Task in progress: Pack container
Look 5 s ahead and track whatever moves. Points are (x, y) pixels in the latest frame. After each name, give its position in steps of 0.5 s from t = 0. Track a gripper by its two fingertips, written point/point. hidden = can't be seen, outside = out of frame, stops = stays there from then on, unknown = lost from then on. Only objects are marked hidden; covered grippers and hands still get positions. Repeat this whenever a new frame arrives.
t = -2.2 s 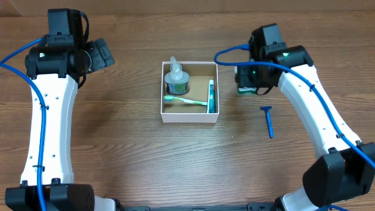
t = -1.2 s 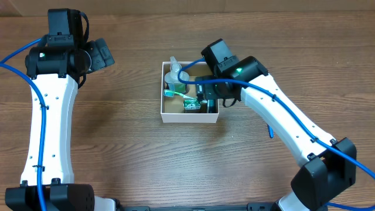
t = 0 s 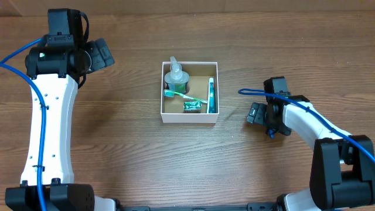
green and white soap packet: (192, 107) (192, 107) (192, 107) (192, 107) (192, 107) (188, 106) (181, 106) stops
blue razor: (268, 121) (266, 121) (257, 121) (224, 122) (222, 121) (222, 121) (222, 121) (222, 121) (228, 123) (234, 123) (240, 115)
white cardboard box: (190, 92) (190, 92) (190, 92) (190, 92) (190, 92) (186, 92) (181, 91) stops
green toothbrush: (185, 97) (185, 97) (185, 97) (185, 97) (185, 97) (182, 96) (177, 96) stops
teal toothpaste tube: (212, 96) (212, 96) (212, 96) (212, 96) (212, 96) (208, 97) (203, 98) stops
robot's right gripper: (254, 118)/(280, 127) (262, 123)/(266, 124) (266, 112)/(267, 112) (220, 99)/(225, 98) (224, 107)/(229, 106) (217, 111)/(221, 111) (218, 112)/(233, 113) (218, 115)/(237, 117) (224, 121)/(235, 122) (231, 122)/(233, 122) (242, 109)/(243, 109)

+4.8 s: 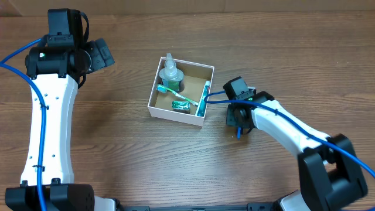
blue razor: (239, 123) (242, 105) (211, 96) (193, 98) stops
robot's right gripper: (239, 120)/(241, 121) (242, 100)/(243, 100) (212, 96)/(214, 96) (181, 92)/(206, 90) (188, 105)/(191, 104) (187, 107)/(187, 107) (185, 108)/(185, 108) (187, 99)/(188, 98) (187, 94)/(205, 91) (187, 100)/(190, 99) (180, 108)/(198, 102)

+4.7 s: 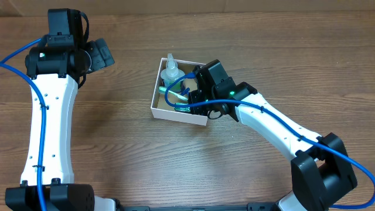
robot's right gripper: (188, 103)/(188, 103) (188, 109)/(194, 107) (193, 105)/(193, 105) (186, 91)/(202, 86) (203, 80)/(231, 79) (255, 77)/(286, 84) (255, 77)/(286, 84) (268, 49)/(301, 58) (327, 103)/(372, 100) (299, 110)/(338, 108) (291, 113)/(327, 113)

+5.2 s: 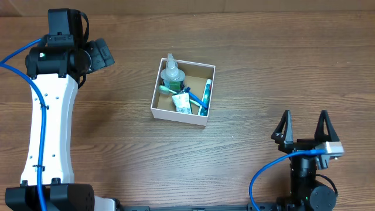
robot's left gripper: (72, 69)/(103, 55) (72, 69)/(103, 55) (72, 69)/(103, 55) (72, 69)/(103, 55) (71, 68)/(103, 55) outside/(46, 92) outside/(30, 207) outside/(67, 200) (40, 176)/(75, 163) (77, 121)/(106, 115) (89, 123)/(120, 120)
robot's right gripper: (288, 113)/(323, 113) (270, 118)/(302, 117) (265, 121)/(297, 119) stops

